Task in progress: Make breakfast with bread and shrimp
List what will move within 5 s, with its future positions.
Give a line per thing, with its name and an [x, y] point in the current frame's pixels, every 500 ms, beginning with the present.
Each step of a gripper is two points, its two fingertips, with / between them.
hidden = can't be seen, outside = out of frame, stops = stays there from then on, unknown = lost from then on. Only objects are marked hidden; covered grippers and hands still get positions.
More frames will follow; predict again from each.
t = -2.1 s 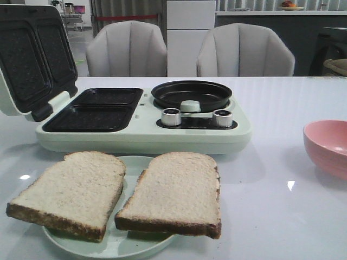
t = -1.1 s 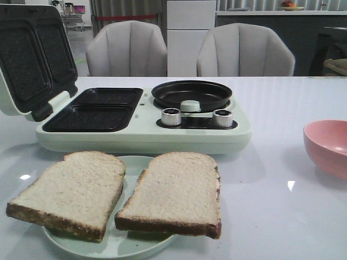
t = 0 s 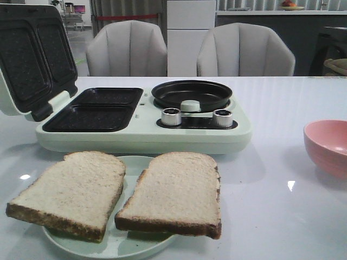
bread slice: [70, 194] [70, 194] [70, 194] [70, 194] [70, 194] [71, 193] [74, 182] [73, 125] [112, 34] [113, 56] [114, 79]
robot's left gripper: outside outside outside outside [18, 161]/[1, 211] [31, 166]/[15, 213] [22, 188]/[16, 204] outside outside/[52, 1] [90, 28]/[91, 36] [86, 64]/[88, 72]

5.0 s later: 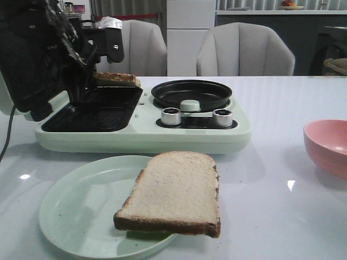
bread slice: [114, 80] [113, 90] stops
bread slice: [173, 195] [173, 195] [173, 195] [173, 195] [173, 195] [173, 195] [173, 195] [173, 189] [170, 163] [168, 137] [139, 120]
robot's left gripper: [86, 64]/[88, 72] [69, 36]/[80, 59] [8, 1]/[35, 16] outside outside stops
robot's right gripper: outside outside outside outside outside [321, 99]/outside [224, 155]/[267, 191] [182, 178]/[221, 208] [177, 183]/[203, 205] [181, 155]/[196, 167] [125, 5]/[139, 23]

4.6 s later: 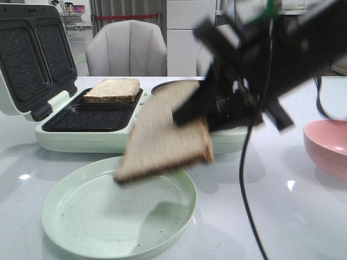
bread slice: [167, 132] [132, 117] [97, 103] [84, 104] [87, 114] stops
mint green sandwich maker lid: [33, 61] [33, 61] [33, 61] [33, 61] [33, 61] [33, 61] [33, 61] [33, 61] [36, 61] [44, 60] [51, 60]
robot's right gripper: [175, 123]/[190, 136] [109, 9]/[123, 25] [88, 71]/[99, 82] [93, 89]/[115, 105] [160, 35]/[182, 41] outside outside outside stops

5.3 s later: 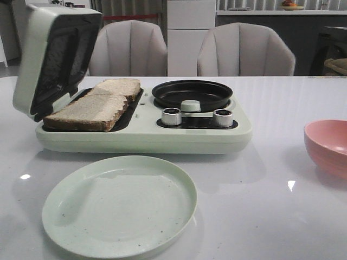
mint green sandwich maker lid: [56, 60] [73, 75] [90, 91] [93, 94] stops
pink bowl: [335, 148] [335, 148] [335, 148] [335, 148] [335, 148] [335, 148] [331, 125] [321, 67] [270, 12] [220, 21] [207, 35]
shrimp: hidden hidden hidden hidden hidden hidden hidden [323, 71] [269, 28] [213, 56] [202, 100]
shrimp: hidden hidden hidden hidden hidden hidden hidden [330, 68] [269, 24] [220, 44] [205, 61]
robot's right gripper: outside outside outside outside outside outside outside outside outside outside [216, 6]/outside

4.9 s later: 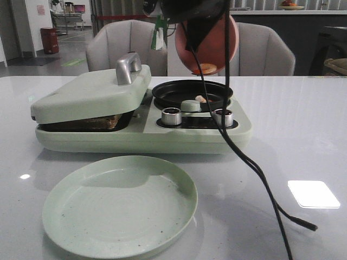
pink bowl: [207, 43] [207, 15] [194, 39] [211, 23] [260, 74] [308, 125] [326, 152] [325, 156] stops
shrimp: [205, 69] [205, 42] [186, 88] [171, 98] stops
robot's right gripper: [217, 7]/outside outside [198, 6]/outside outside outside outside outside outside outside outside outside

